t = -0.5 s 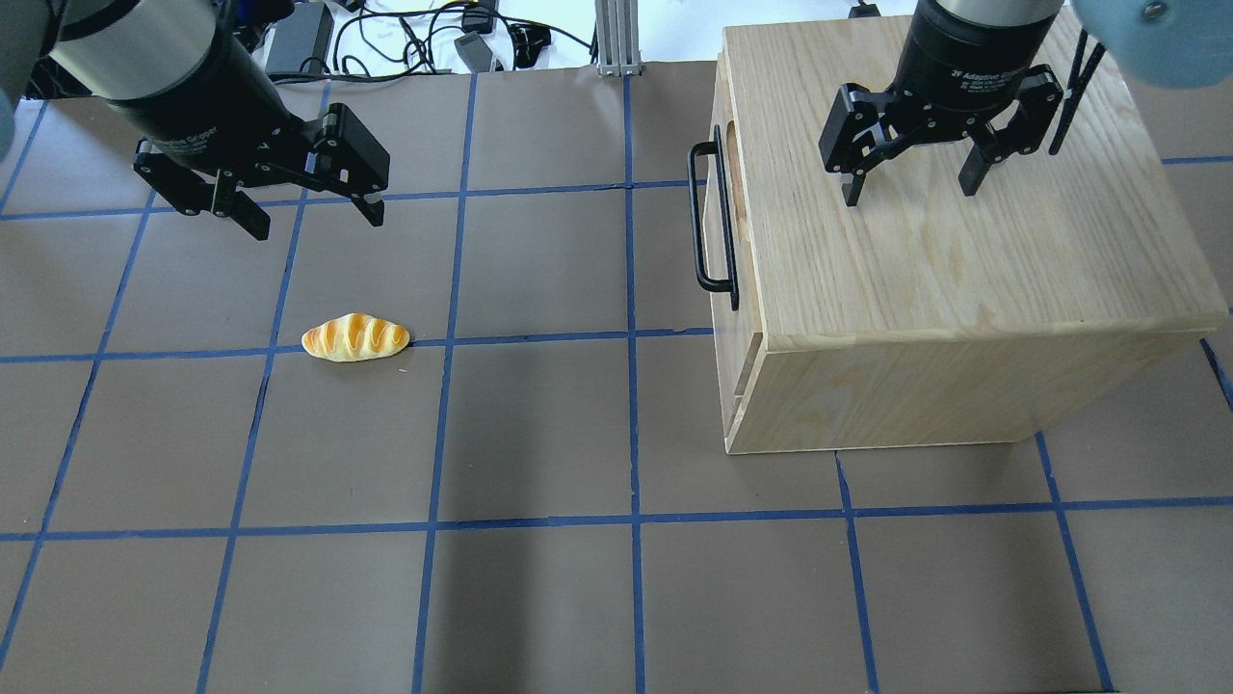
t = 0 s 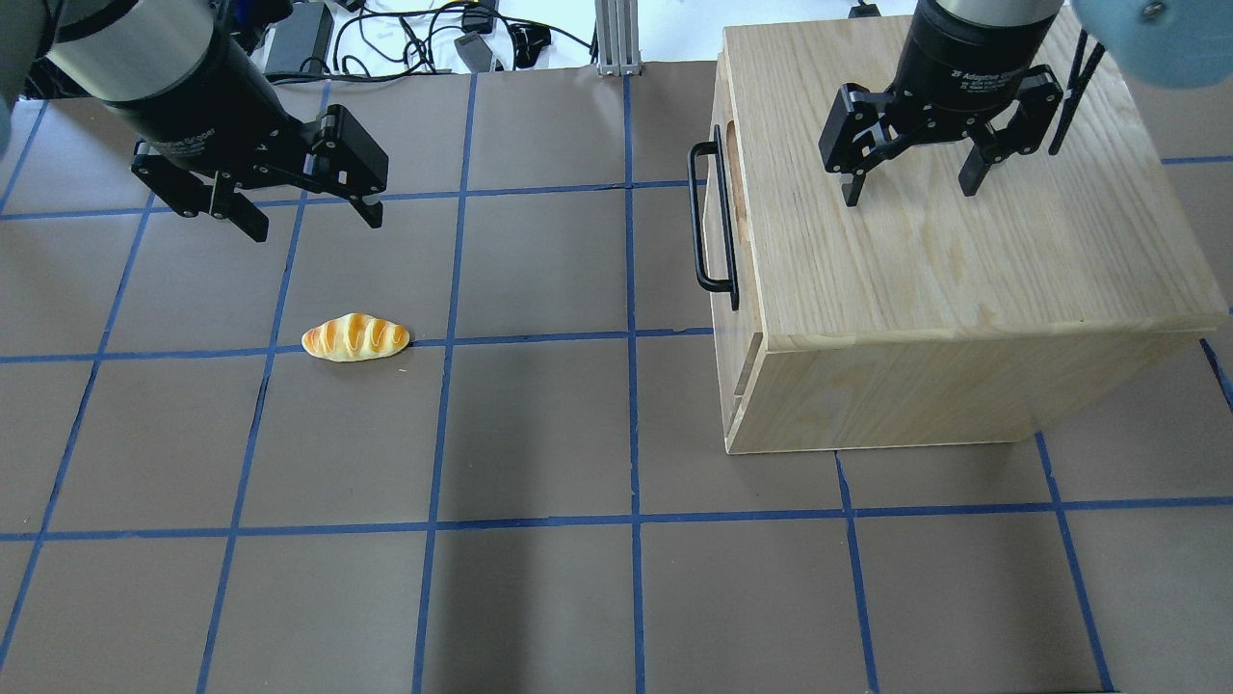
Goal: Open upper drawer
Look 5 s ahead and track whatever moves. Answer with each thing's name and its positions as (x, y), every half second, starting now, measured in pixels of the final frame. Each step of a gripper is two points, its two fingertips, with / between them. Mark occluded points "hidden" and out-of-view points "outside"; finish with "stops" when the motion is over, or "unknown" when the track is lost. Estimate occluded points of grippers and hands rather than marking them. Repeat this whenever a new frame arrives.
robot's left gripper: (270, 232)/(375, 219) (275, 239)/(378, 226) (298, 231)/(397, 219) (424, 214)/(514, 195) (544, 220)/(629, 200) (593, 216)/(675, 193) (603, 212)/(684, 189) (604, 211)/(686, 189) (605, 213)/(686, 191) stops

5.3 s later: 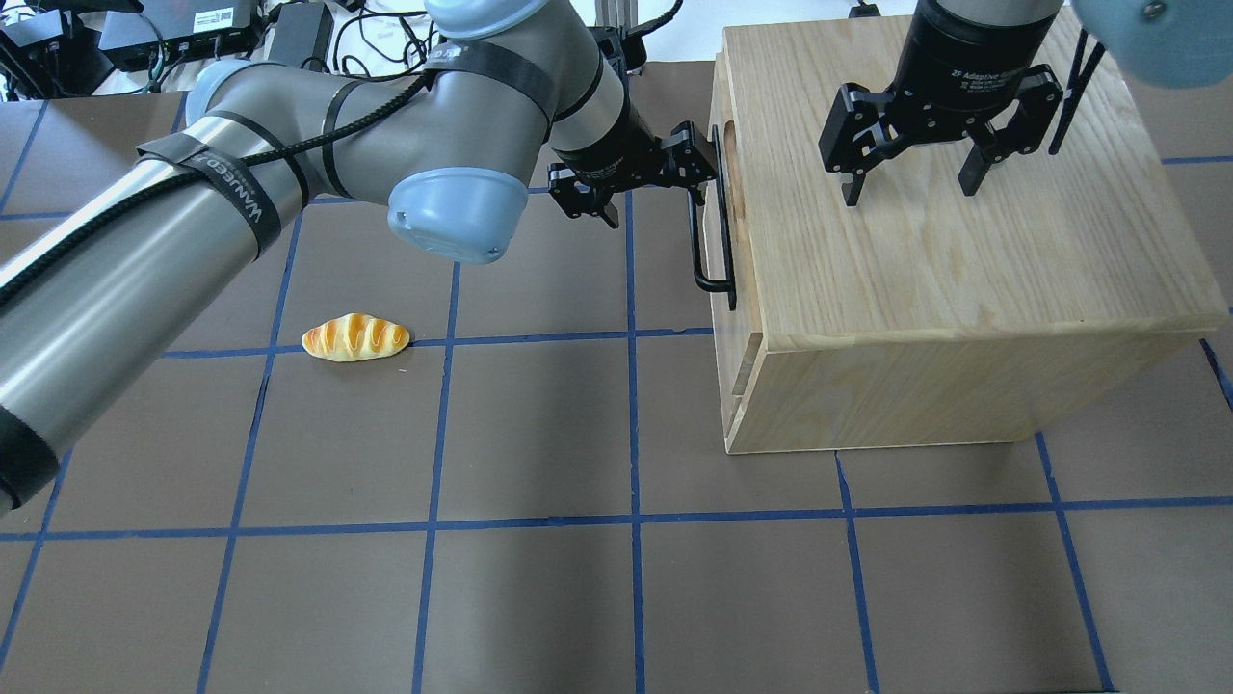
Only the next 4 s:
wooden drawer with black handle: (865, 224) (825, 225) (769, 228) (713, 231) (664, 233) (616, 235) stops
robot's left gripper: (618, 220)/(696, 199) (597, 219)/(674, 205) (516, 202)/(590, 186) (448, 198)/(521, 179) (384, 198)/(456, 175) (344, 178)/(425, 150) (262, 188)/(361, 161) (227, 168)/(328, 151) (242, 164)/(341, 147)

